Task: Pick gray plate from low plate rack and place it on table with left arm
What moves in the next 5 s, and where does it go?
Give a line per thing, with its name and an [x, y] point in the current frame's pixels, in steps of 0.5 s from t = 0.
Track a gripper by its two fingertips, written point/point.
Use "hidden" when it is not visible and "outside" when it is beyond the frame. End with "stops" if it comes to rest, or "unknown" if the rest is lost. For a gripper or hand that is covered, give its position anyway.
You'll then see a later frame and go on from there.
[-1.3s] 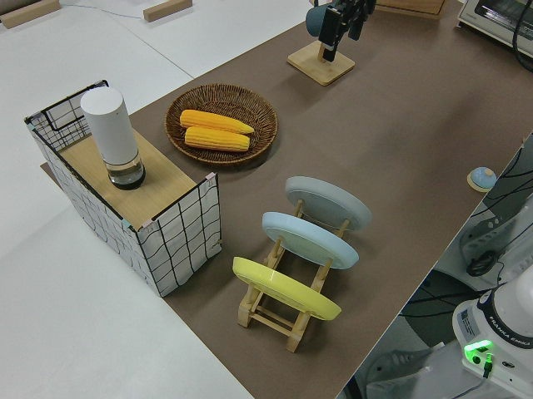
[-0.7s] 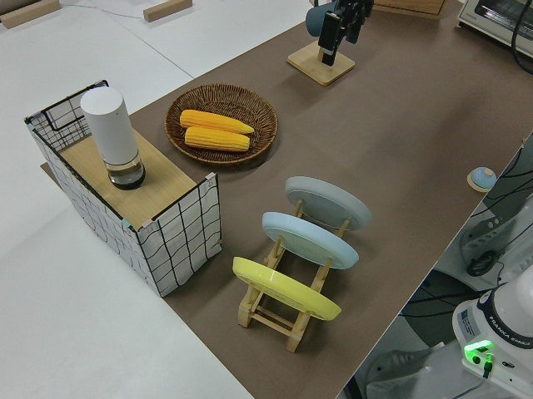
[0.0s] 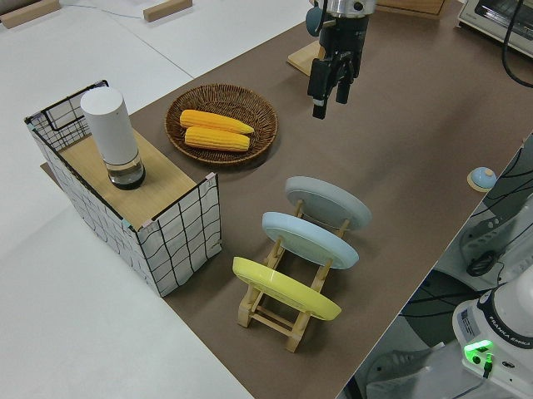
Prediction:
gray plate: [328, 204] [328, 204] [328, 204] [329, 202] [329, 195] [330, 189] [337, 168] [353, 139] [366, 138] [378, 136] [380, 141]
robot's left gripper: [340, 102]/[319, 116] [337, 148]/[318, 164] [331, 173]/[311, 185] [325, 186]/[315, 192] [322, 188]/[317, 191] [321, 171]/[318, 172] [326, 154]/[324, 155] [348, 117]/[345, 119] [360, 109]/[357, 112] [371, 126]/[368, 129] [380, 136]/[377, 140]

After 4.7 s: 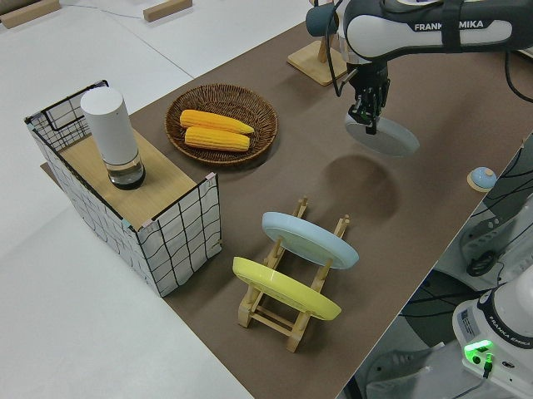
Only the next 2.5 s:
gray plate: [382, 136] [379, 144] [375, 152] [373, 158] stops
robot's left gripper: [373, 129]/[371, 132] [382, 135]/[375, 143] [379, 123]/[363, 146] [360, 96]/[343, 118] [340, 67]/[321, 88] [336, 40]/[313, 59]

